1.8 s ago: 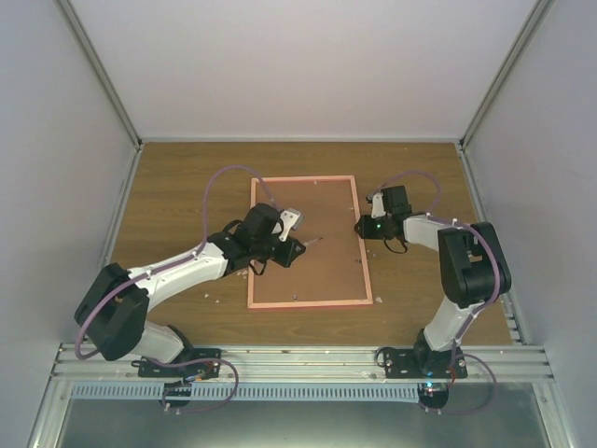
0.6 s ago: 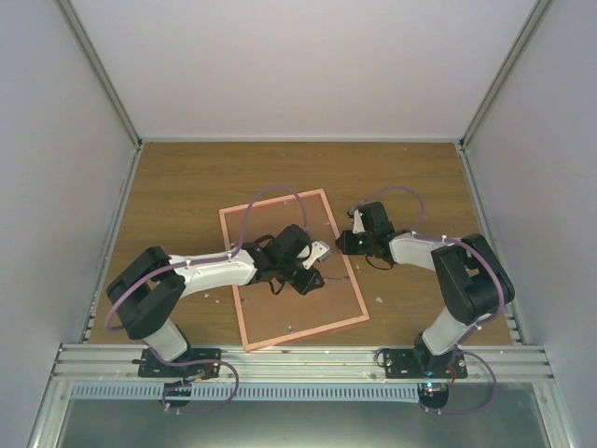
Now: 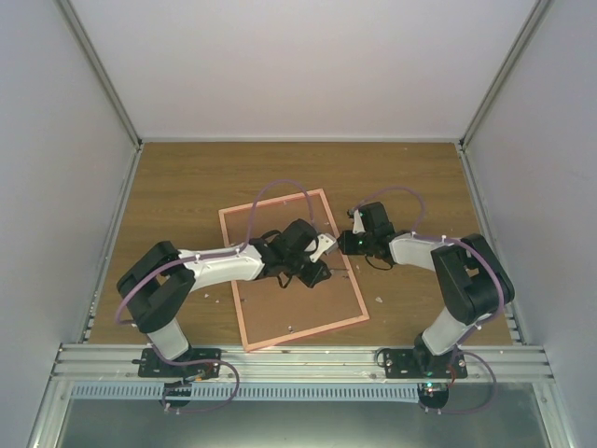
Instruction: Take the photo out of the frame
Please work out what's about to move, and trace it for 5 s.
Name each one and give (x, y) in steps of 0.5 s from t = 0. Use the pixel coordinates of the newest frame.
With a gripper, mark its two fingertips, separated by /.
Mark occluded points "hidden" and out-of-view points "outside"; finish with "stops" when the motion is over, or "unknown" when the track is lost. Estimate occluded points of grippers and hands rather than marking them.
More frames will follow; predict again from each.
small thin screwdriver: (332, 270) (331, 270) (329, 270) (330, 273) (331, 276) (330, 277) (323, 262) (312, 231) stops
robot's left gripper: (327, 273)/(330, 276) (326, 274)/(329, 276) (324, 274)/(327, 276) (324, 277)/(327, 279) (327, 280)/(329, 283) (324, 283)/(327, 286) (314, 263)/(317, 265) (306, 230)/(309, 232) (306, 226)/(309, 228) (309, 227)/(312, 229) (309, 231)/(313, 232)

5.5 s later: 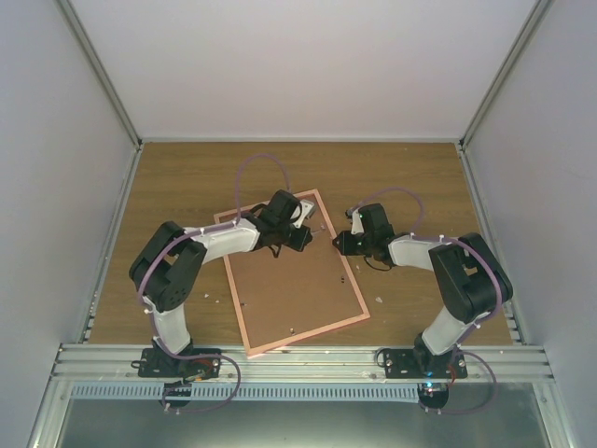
pink wooden picture frame: (287, 267) (287, 267) (290, 253) (295, 231) (295, 231) (295, 230) (291, 226) (286, 214) (282, 213) (276, 223) (269, 230)
small thin screwdriver: (312, 234) (306, 231) (280, 229) (277, 225) (277, 229) (278, 230) (281, 232) (279, 235) (279, 235) (281, 237) (287, 240)
robot's left gripper: (308, 237)/(311, 239) (302, 234)/(306, 236) (278, 231)/(282, 232) (273, 229)/(277, 230) (274, 232)/(278, 232) (276, 233)/(279, 234) (277, 235)/(281, 236) (276, 239)/(280, 239) (276, 239)/(279, 239) (278, 240)/(281, 240) (287, 246)/(291, 246)
robot's right gripper: (334, 242)/(338, 242) (334, 242)/(338, 242) (334, 224)/(338, 223) (336, 200)/(349, 198) (352, 240)/(374, 243) (358, 269)/(378, 274) (355, 259)/(373, 265) (351, 237)/(370, 242) (352, 230)/(367, 232) (351, 224)/(362, 222) (344, 217)/(353, 213)

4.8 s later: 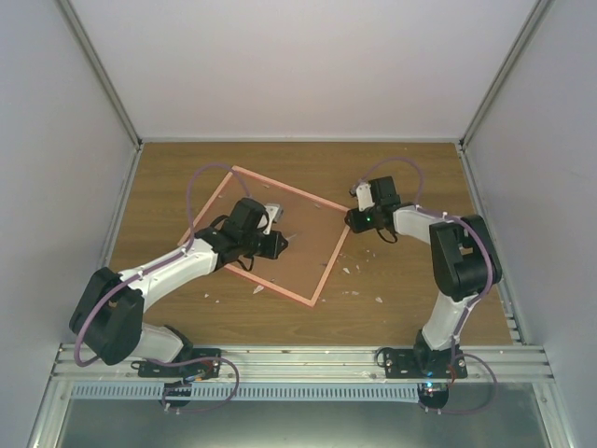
pink wooden picture frame: (270, 230) (269, 230) (269, 230) (269, 230) (271, 244) (275, 258) stops
small thin screwdriver: (285, 240) (291, 240) (287, 239) (287, 239) (294, 242) (310, 254) (324, 260) (330, 261) (331, 261) (330, 257) (326, 252)
robot's left gripper: (283, 243)/(287, 244) (287, 245)/(291, 246) (285, 242)/(289, 243) (285, 242)/(289, 243) (289, 244)/(293, 245) (305, 261)/(308, 263) (319, 265)/(322, 267) (325, 266)/(328, 268) (326, 265)/(330, 266) (326, 261)/(329, 262) (322, 257)/(326, 259)
robot's right gripper: (346, 220)/(356, 217) (343, 210)/(359, 207) (331, 237)/(350, 239) (333, 241)/(343, 242) (338, 237)/(344, 237) (339, 231)/(345, 230) (339, 233)/(346, 232) stops

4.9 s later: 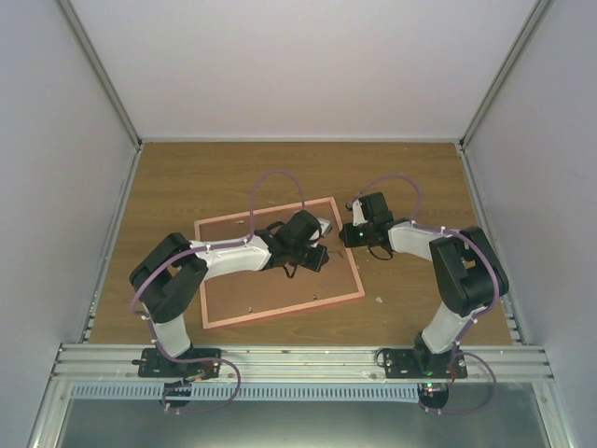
pink wooden picture frame: (274, 259) (273, 256) (274, 254) (274, 254) (275, 253) (281, 245) (289, 232) (289, 232) (289, 232) (291, 237) (293, 245)
small thin screwdriver: (328, 253) (312, 245) (285, 233) stops
robot's left gripper: (323, 257)/(327, 258) (307, 249)/(311, 250) (281, 238)/(285, 239) stops
robot's right gripper: (340, 236)/(345, 235) (337, 227)/(342, 226) (338, 208)/(348, 206) (346, 254)/(358, 252) (352, 265)/(360, 264) (357, 233)/(362, 231) (354, 197)/(364, 194) (357, 227)/(379, 226) (354, 232)/(371, 236) (354, 228)/(365, 230) (355, 217)/(361, 218)

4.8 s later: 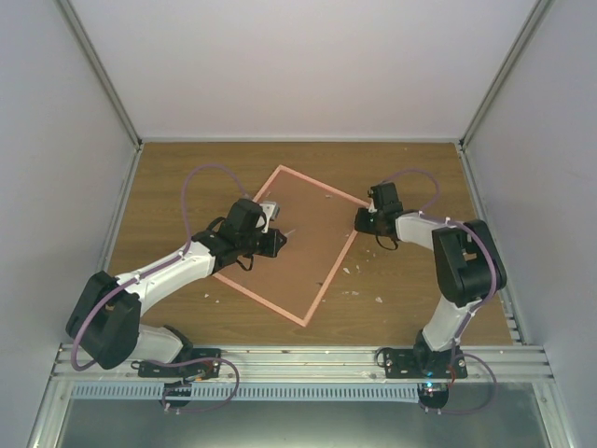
pink wooden picture frame: (292, 240) (294, 250) (292, 261) (289, 269) (288, 271) (288, 271) (288, 271) (288, 271) (288, 271) (292, 266) (295, 262)
small thin screwdriver: (285, 235) (286, 235) (297, 238) (307, 242) (313, 241) (319, 240) (318, 238) (316, 236) (313, 234) (307, 235) (305, 238)
robot's left gripper: (281, 239)/(285, 239) (282, 240)/(286, 240) (292, 250)/(295, 251) (304, 250)/(307, 251) (311, 249)/(314, 250) (316, 245)/(319, 246) (315, 243)/(319, 243) (314, 239)/(317, 239) (310, 239)/(313, 239) (305, 234)/(309, 235) (298, 246)/(301, 246)
robot's right gripper: (356, 221)/(363, 223) (352, 214)/(357, 214) (338, 216)/(342, 215) (332, 222)/(338, 220) (332, 222)/(337, 222) (332, 222)/(336, 222) (332, 222)/(336, 222) (332, 222)/(336, 222) (332, 222)/(336, 222) (331, 218)/(335, 218) (333, 204)/(338, 204)

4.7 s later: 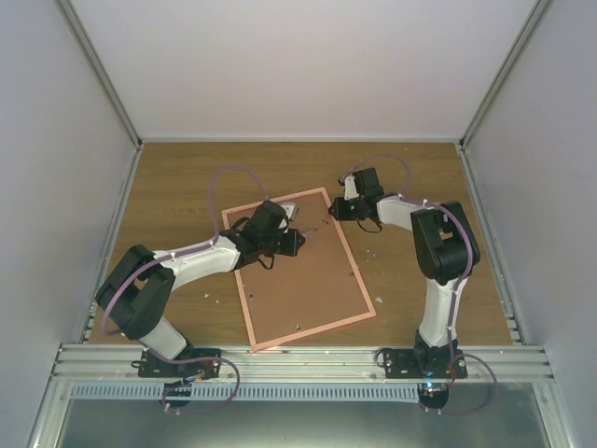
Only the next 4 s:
pink wooden picture frame: (294, 264) (295, 260) (297, 257) (294, 255) (290, 249) stops
small thin screwdriver: (304, 235) (306, 240) (308, 245) (310, 247) (322, 253) (329, 262) (329, 265) (326, 262) (319, 255)
robot's left gripper: (300, 240)/(304, 240) (299, 247)/(303, 247) (303, 251)/(307, 252) (305, 253)/(309, 254) (315, 260)/(318, 261) (325, 267)/(328, 269) (323, 271)/(326, 273) (323, 267)/(326, 268) (316, 258)/(319, 260)
robot's right gripper: (330, 210)/(334, 211) (335, 205)/(344, 206) (343, 241)/(354, 241) (344, 240)/(347, 240) (341, 235)/(344, 235) stops

